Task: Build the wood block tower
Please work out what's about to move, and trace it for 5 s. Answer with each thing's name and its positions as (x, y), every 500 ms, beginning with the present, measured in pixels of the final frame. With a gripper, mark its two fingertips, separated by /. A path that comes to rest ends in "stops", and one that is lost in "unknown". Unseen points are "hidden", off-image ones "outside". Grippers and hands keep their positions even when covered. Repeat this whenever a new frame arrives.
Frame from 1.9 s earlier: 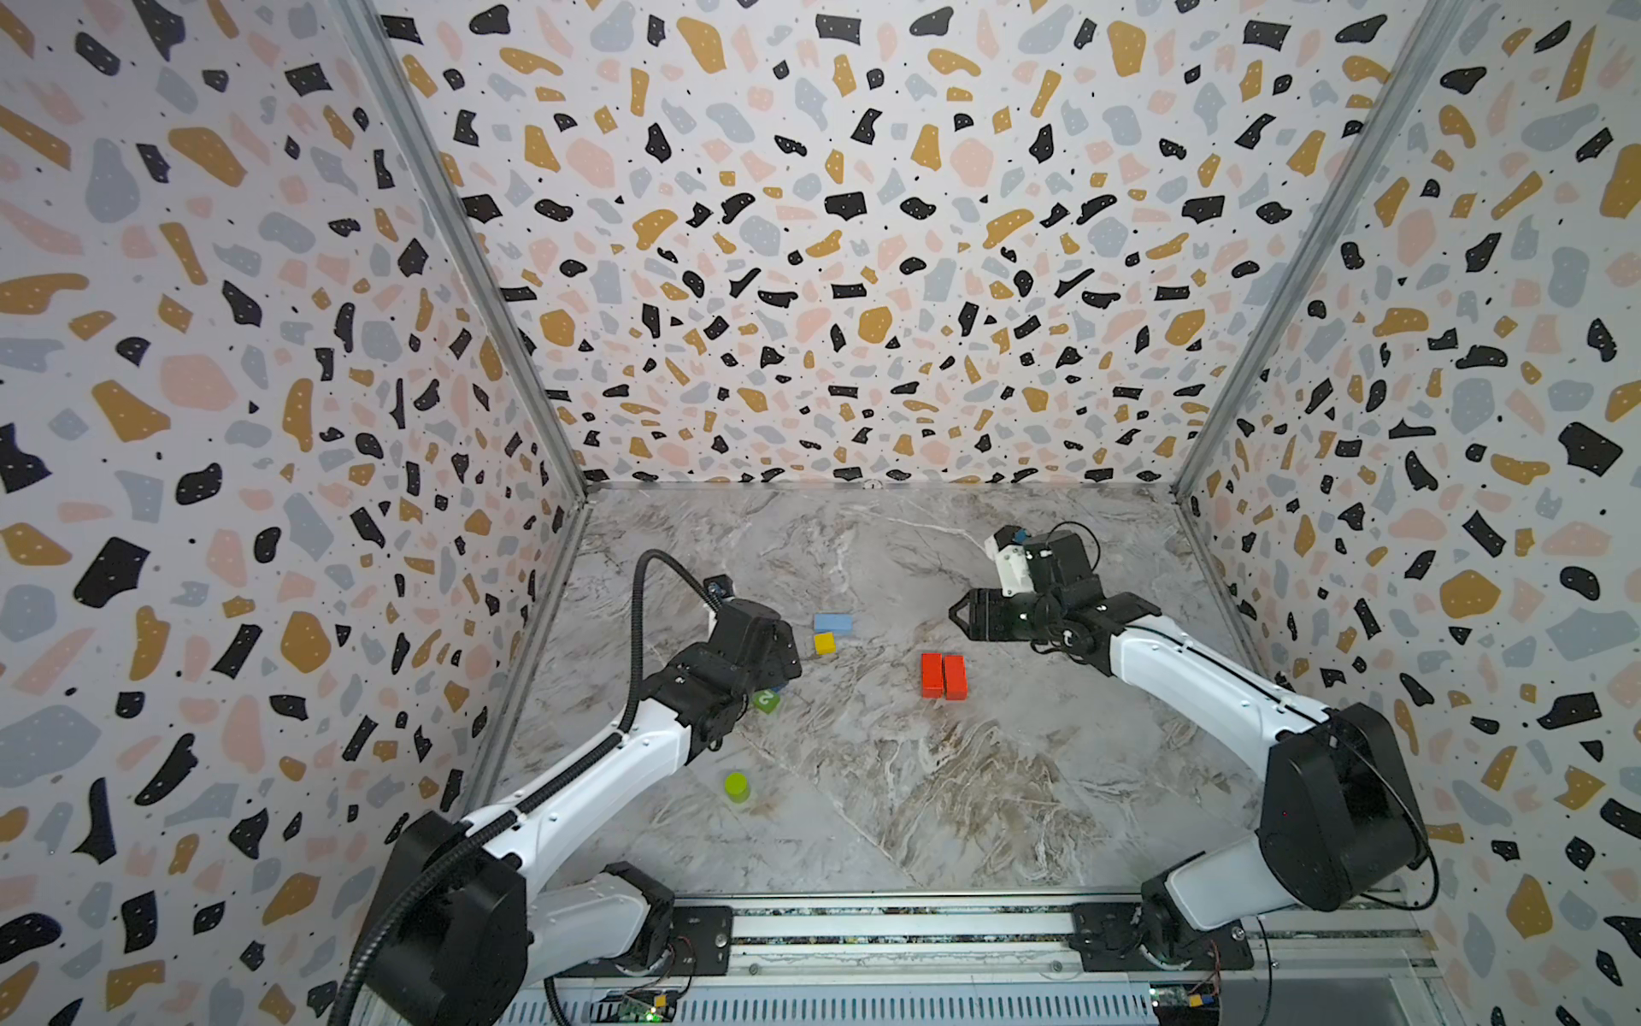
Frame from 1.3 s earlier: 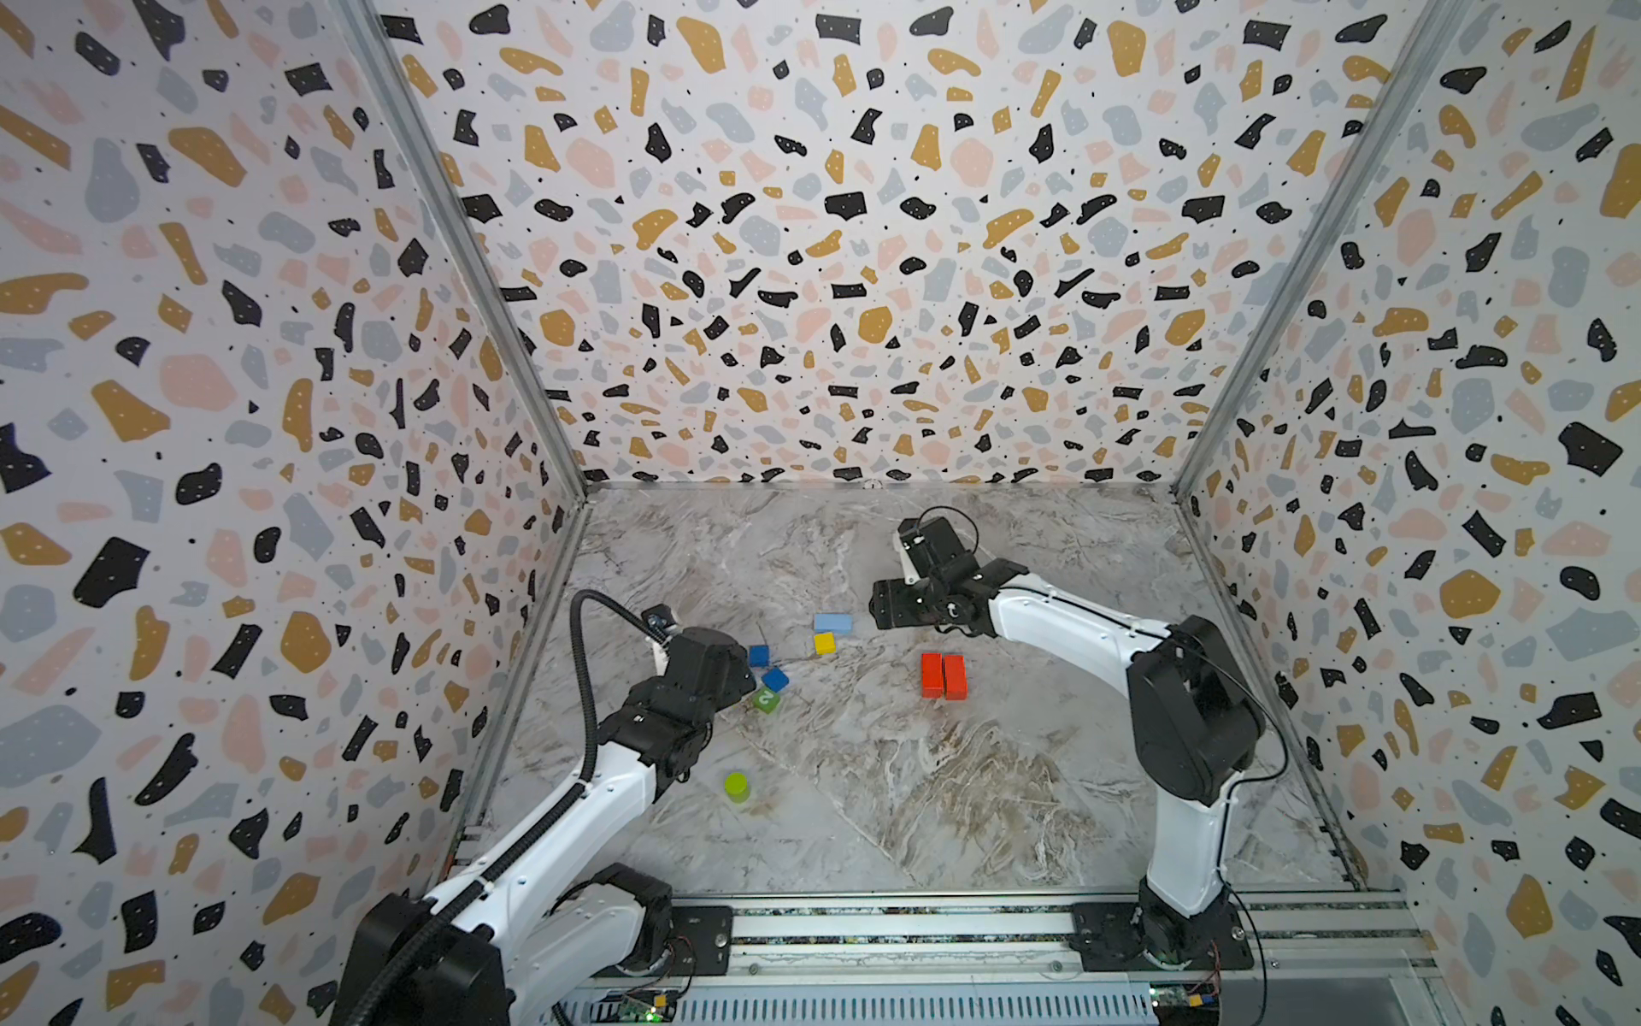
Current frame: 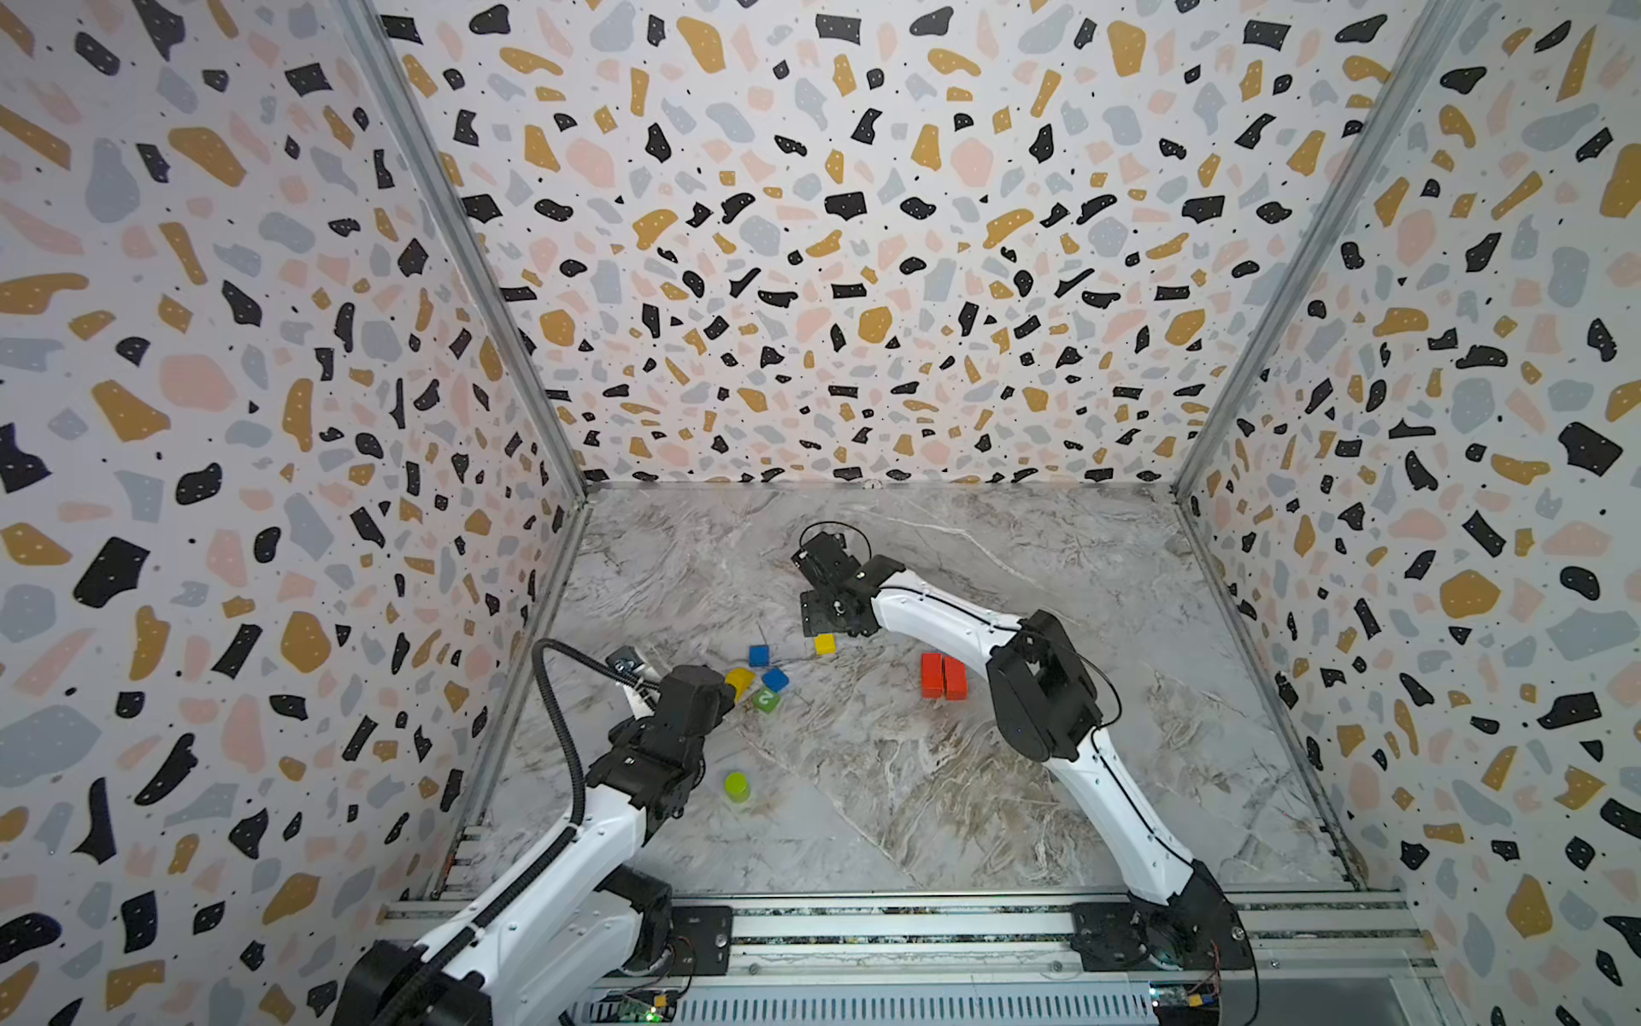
robot's left gripper: (644, 715)/(701, 674) (643, 718)/(700, 678) (644, 718)/(701, 677) (643, 718)/(700, 677) (646, 717)/(702, 677) (645, 716)/(702, 676) (644, 717)/(702, 678) (664, 711)/(724, 681) (687, 705)/(747, 683) stops
robot's right gripper: (810, 617)/(855, 613) (810, 620)/(851, 615) (809, 620)/(847, 616) (807, 622)/(846, 617) (811, 622)/(847, 617) (834, 618)/(873, 612) (895, 639)/(935, 636) (924, 664)/(965, 664) stops

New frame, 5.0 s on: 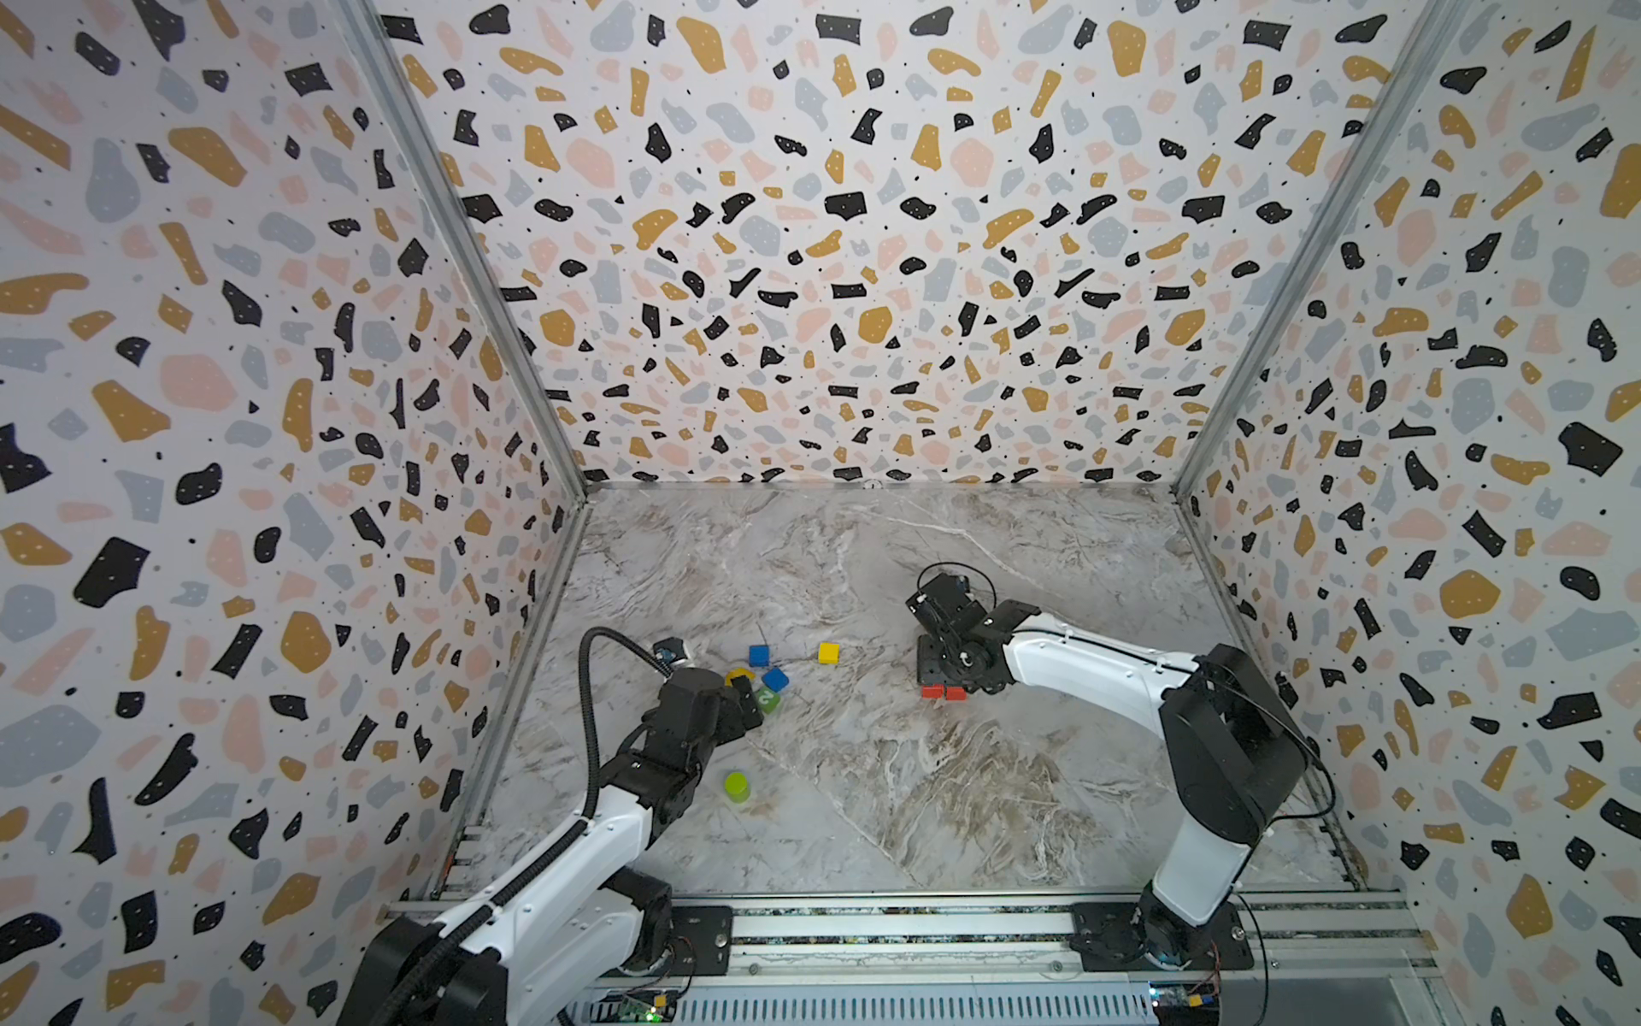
robot's left gripper: (687, 704)/(747, 682) (685, 704)/(745, 682) (684, 705)/(745, 682) (689, 705)/(741, 685) (700, 693)/(737, 679) (726, 685)/(765, 678) (750, 667)/(788, 663) (767, 669)/(804, 665) (773, 669)/(807, 665) (765, 673)/(798, 666) (762, 683)/(794, 675)
robot's right gripper: (926, 665)/(966, 666) (923, 664)/(963, 665) (919, 665)/(964, 665) (916, 644)/(966, 642) (938, 636)/(979, 632) (947, 648)/(986, 643) stops

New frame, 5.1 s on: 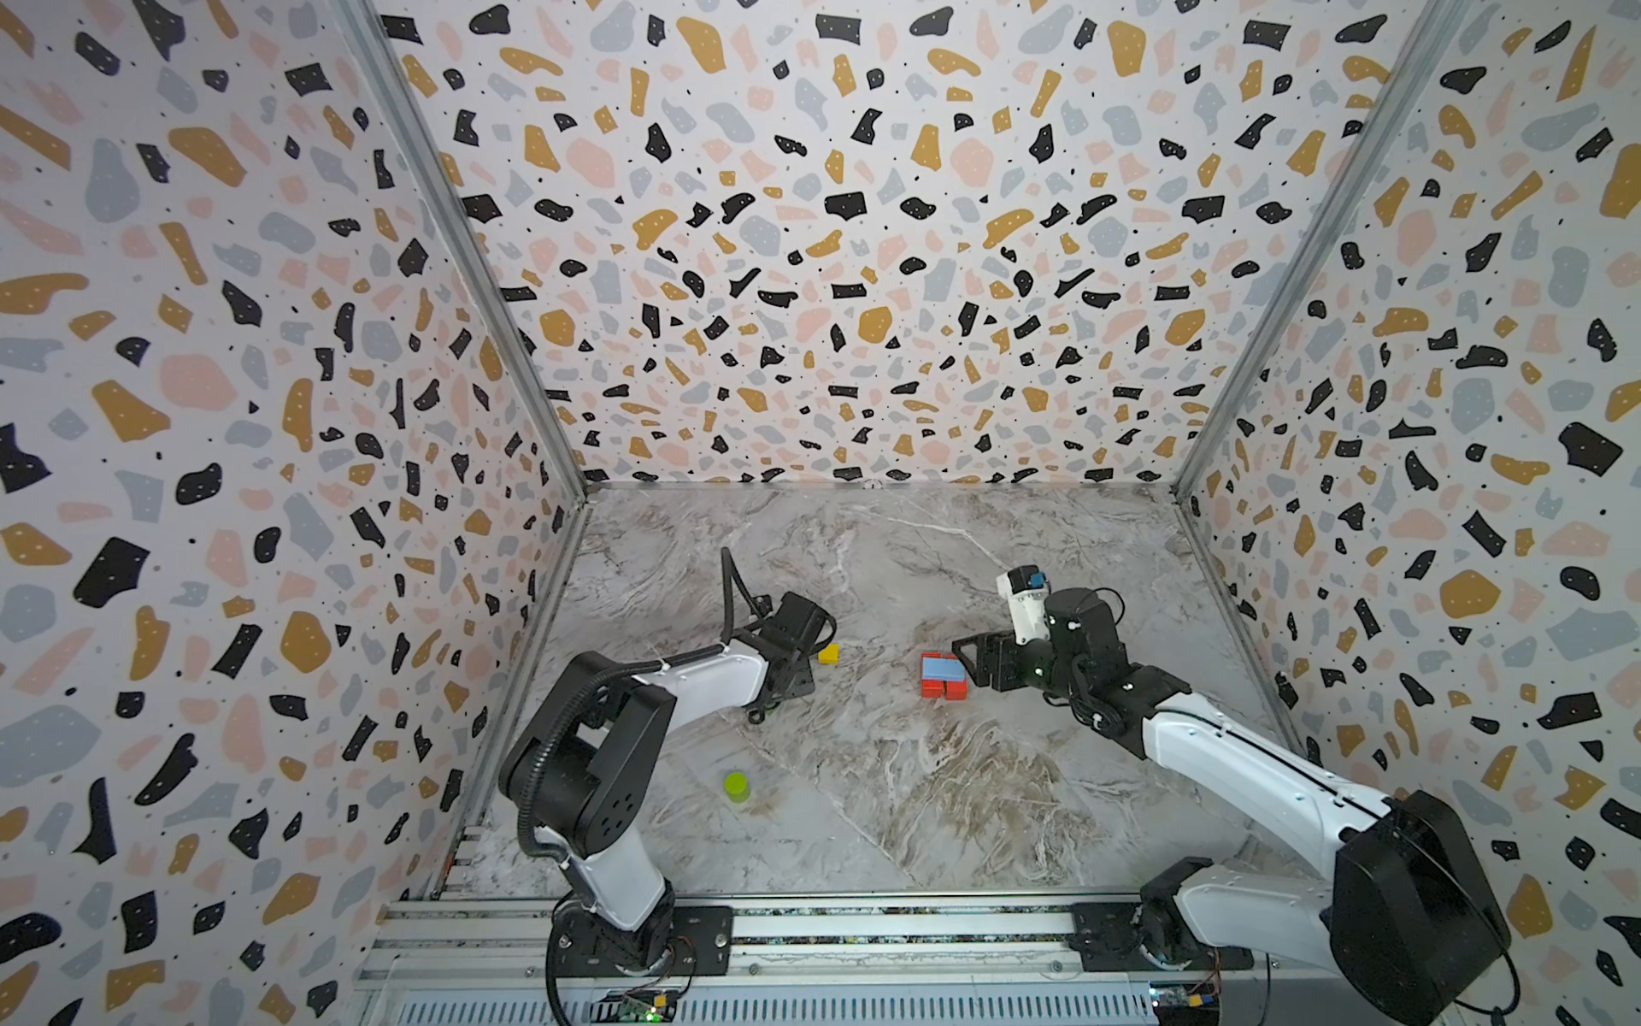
robot's left gripper: (764, 682)/(794, 675) (773, 674)/(801, 667) (779, 669)/(800, 665) (778, 664)/(793, 661) (813, 618)/(829, 617) (869, 620)/(886, 621) (912, 635)/(928, 636) (932, 644)/(948, 645) (946, 650)/(962, 651) stops
robot's right gripper: (953, 647)/(990, 641) (953, 647)/(990, 641) (953, 647)/(990, 641) (951, 644)/(997, 639) (975, 632)/(1023, 634) (998, 630)/(1043, 641) (1009, 629)/(1052, 644) (1008, 634)/(1051, 651) stops

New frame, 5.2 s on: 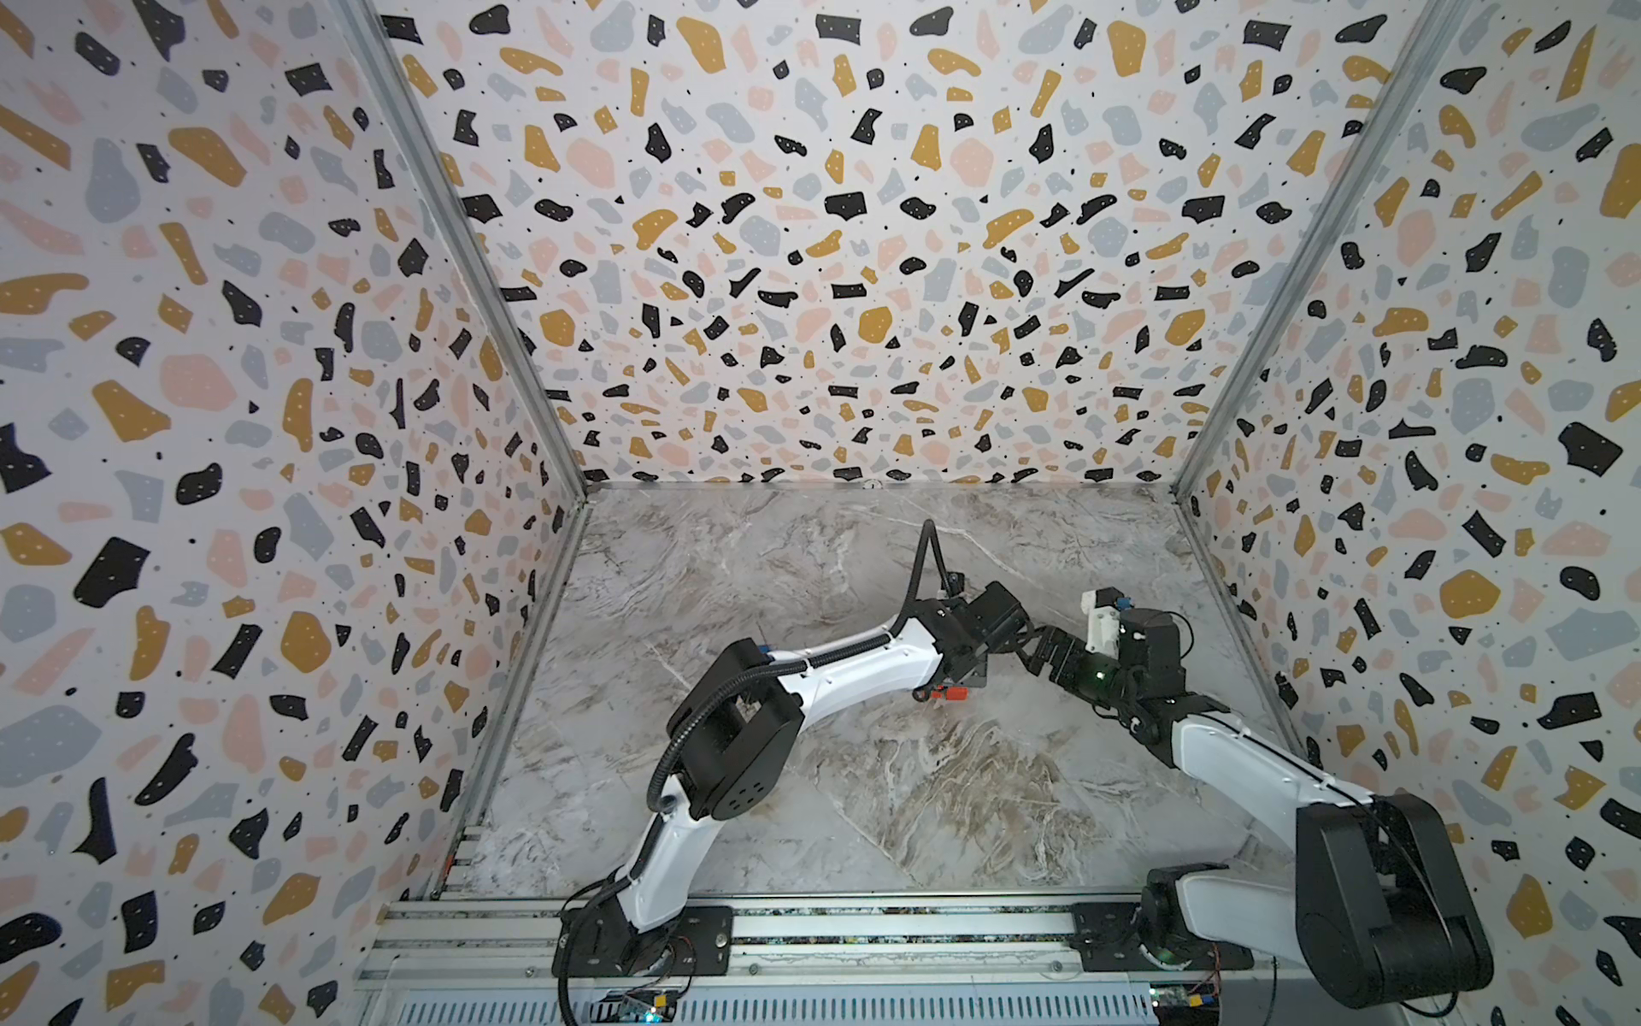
robot's left gripper: (942, 661)/(957, 662) (940, 659)/(955, 660) (940, 659)/(955, 660) (931, 658)/(967, 660) (910, 632)/(967, 635) (775, 647)/(841, 636) (704, 698)/(769, 680) (687, 723)/(749, 700) stops
robot's right gripper: (1013, 639)/(1053, 661) (1012, 639)/(1052, 660) (1013, 637)/(1052, 658) (1013, 636)/(1052, 658) (1016, 636)/(1056, 655) (963, 640)/(1006, 640) (885, 624)/(933, 608) (829, 639)/(865, 628) (803, 652)/(839, 641) stops

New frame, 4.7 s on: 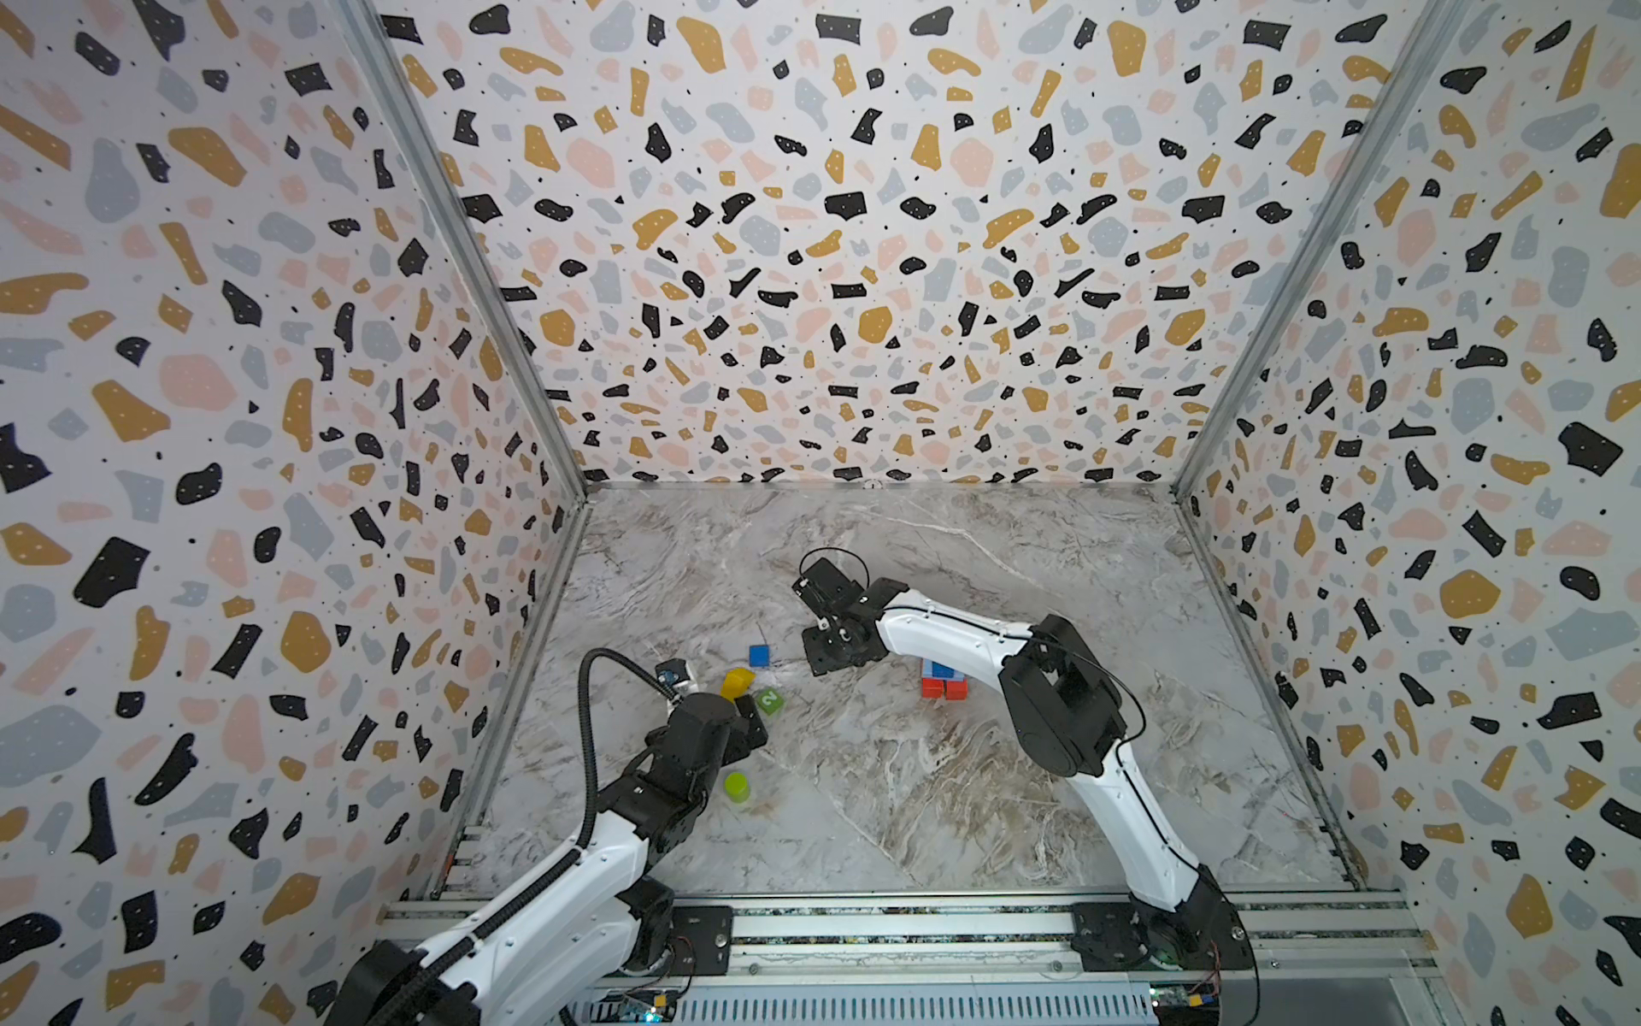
robot's right gripper: (810, 660)/(838, 652) (810, 659)/(837, 651) (807, 655)/(832, 648) (814, 655)/(832, 649) (831, 625)/(850, 618) (898, 631)/(918, 625) (932, 624)/(954, 624) (936, 647)/(958, 648) stops

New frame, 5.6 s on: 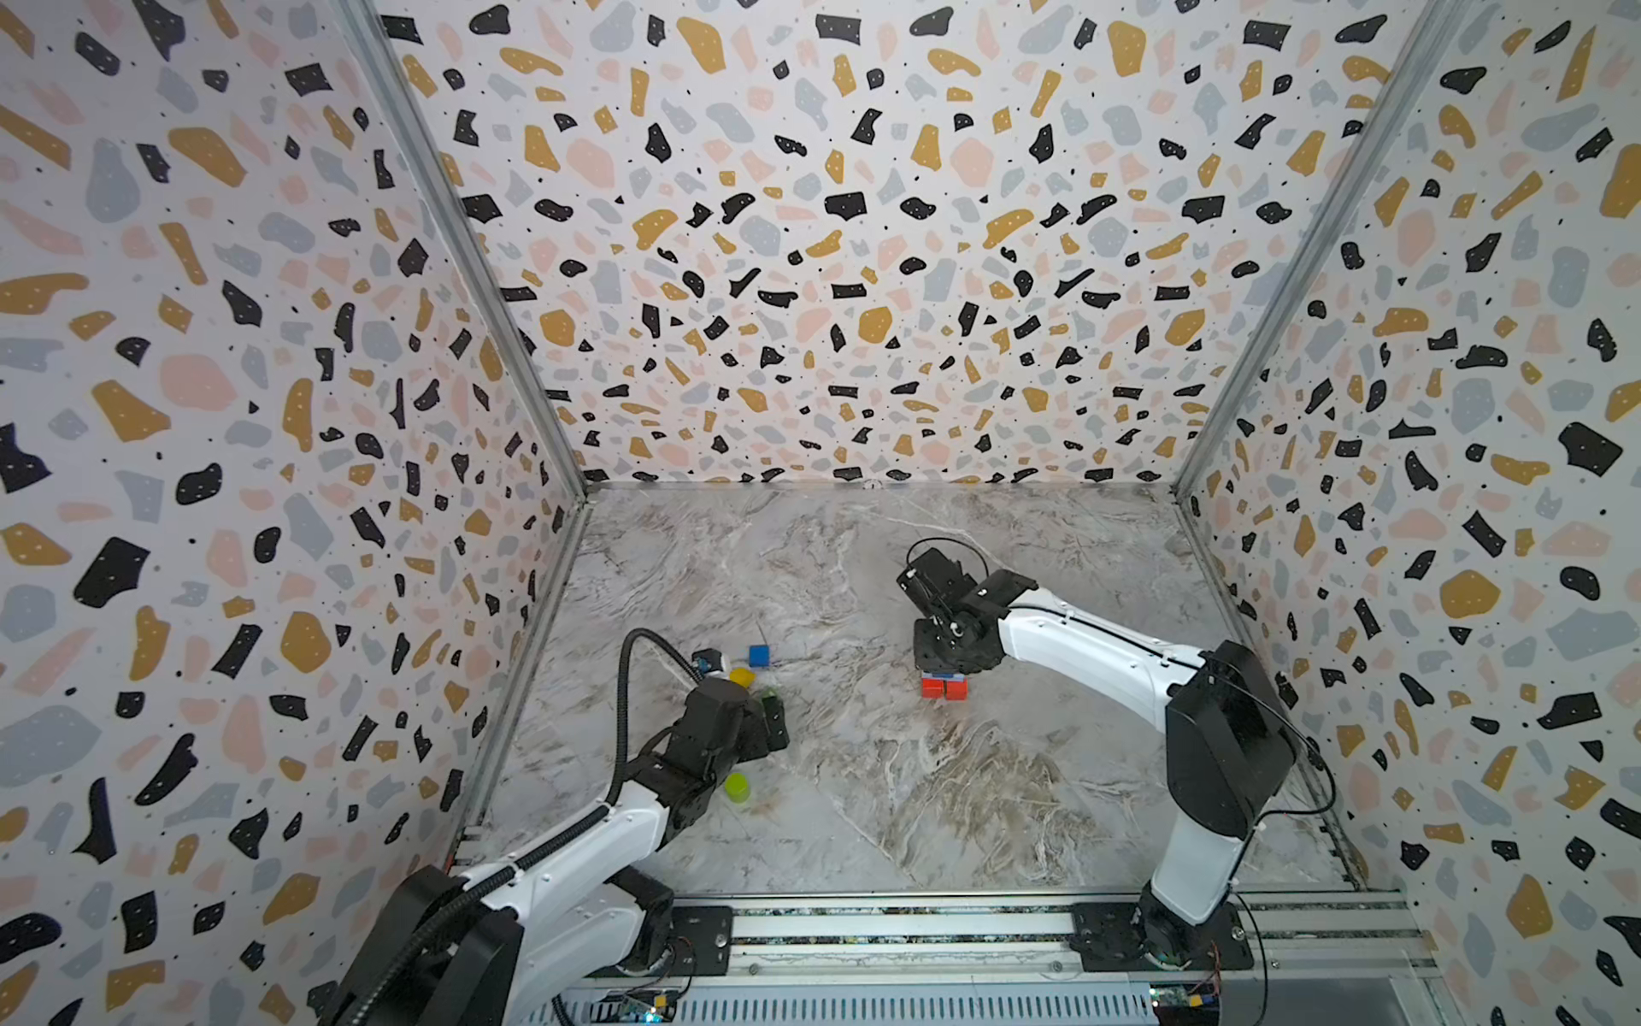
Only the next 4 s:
robot's left gripper: (721, 718)/(780, 704) (721, 718)/(780, 704) (721, 718)/(780, 704) (710, 703)/(771, 687) (727, 666)/(786, 657) (755, 676)/(782, 677) (763, 686)/(789, 688) (760, 693)/(791, 695) (753, 696)/(784, 698)
robot's right gripper: (930, 657)/(951, 657) (929, 657)/(953, 657) (928, 655)/(958, 655) (942, 625)/(984, 622) (993, 622)/(1038, 620) (995, 632)/(1030, 632) stops

